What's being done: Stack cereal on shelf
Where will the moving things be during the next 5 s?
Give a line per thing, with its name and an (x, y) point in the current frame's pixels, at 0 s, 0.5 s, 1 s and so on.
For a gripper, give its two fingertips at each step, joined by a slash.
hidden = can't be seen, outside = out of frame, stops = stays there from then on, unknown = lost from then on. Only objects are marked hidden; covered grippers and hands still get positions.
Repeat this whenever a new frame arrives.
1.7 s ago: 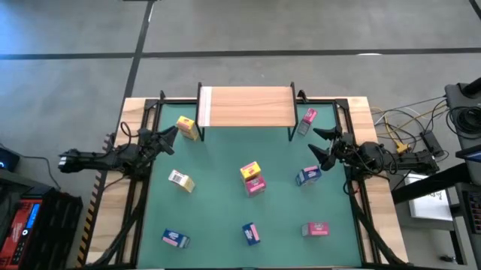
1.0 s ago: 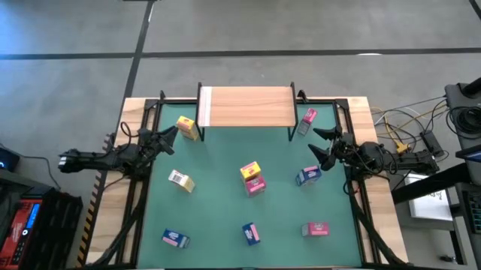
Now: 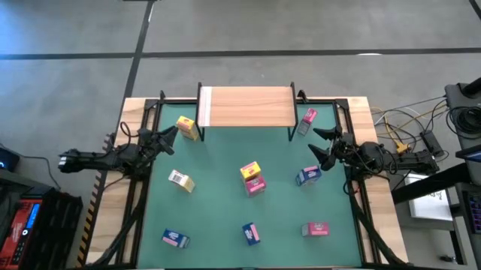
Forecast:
robot's left gripper: (175, 126)/(177, 128) (177, 128)/(179, 129) (180, 127)/(182, 128) (195, 134)/(199, 135) (206, 148)/(210, 146) (221, 158)/(226, 156) (231, 161)/(243, 156) (239, 167)/(257, 159) (242, 177)/(259, 166) (242, 175)/(257, 164) (241, 170)/(253, 165)

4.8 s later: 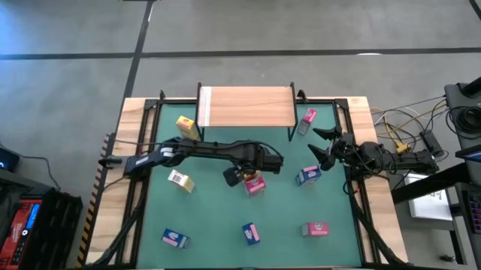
yellow cereal box: (250, 174) (243, 167) hidden (232, 122) (221, 106) (216, 98) (210, 91) (210, 87) stops
robot's left gripper: (243, 172)/(255, 165) (237, 161)/(250, 157) (233, 139)/(247, 138) (223, 117)/(238, 118) (214, 100)/(228, 100) (209, 93)/(222, 92) (203, 86)/(216, 84) (201, 82)/(213, 80) stops

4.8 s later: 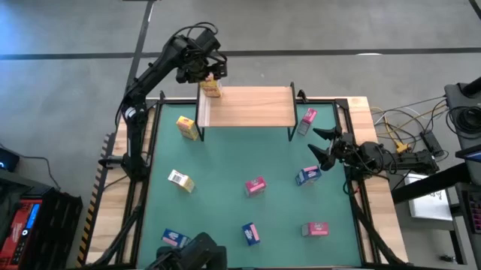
robot's left gripper: (203, 82)/(216, 80) (202, 84)/(218, 82) (201, 83)/(220, 81) (201, 89)/(221, 88) (213, 109)/(233, 109) (188, 148)/(209, 147) (174, 180)/(192, 168) (176, 188)/(189, 172) (181, 188)/(190, 176) (181, 182)/(194, 179) (171, 183)/(192, 182)

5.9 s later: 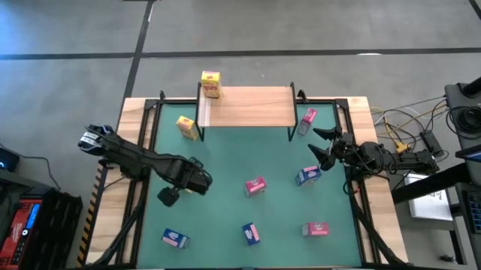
yellow cereal box: (181, 181) (182, 181) hidden (195, 154) (196, 157) (196, 160) (196, 164) (196, 166) (196, 167) (197, 166) (204, 158)
robot's left gripper: (179, 192)/(192, 176) (181, 187)/(187, 178) (183, 179)/(189, 174) (190, 160)/(197, 159) (192, 167)/(198, 167) (189, 173)/(201, 172) (187, 169)/(204, 168) (188, 165)/(204, 164) (190, 165)/(202, 164) (194, 164)/(201, 164) (201, 157)/(209, 158)

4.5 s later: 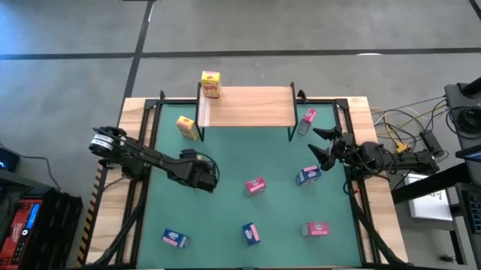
yellow cereal box: (197, 166) (204, 158) (210, 148) (211, 149) (212, 150) (218, 148) (225, 146) stops
robot's left gripper: (194, 164)/(201, 164) (201, 157)/(209, 158) (207, 147)/(215, 148) (209, 148)/(217, 150) (209, 149)/(216, 151) (208, 149)/(217, 152) (206, 149)/(220, 152) (208, 146)/(221, 149) (210, 148)/(225, 152) (210, 154)/(229, 157) (212, 154)/(231, 158)

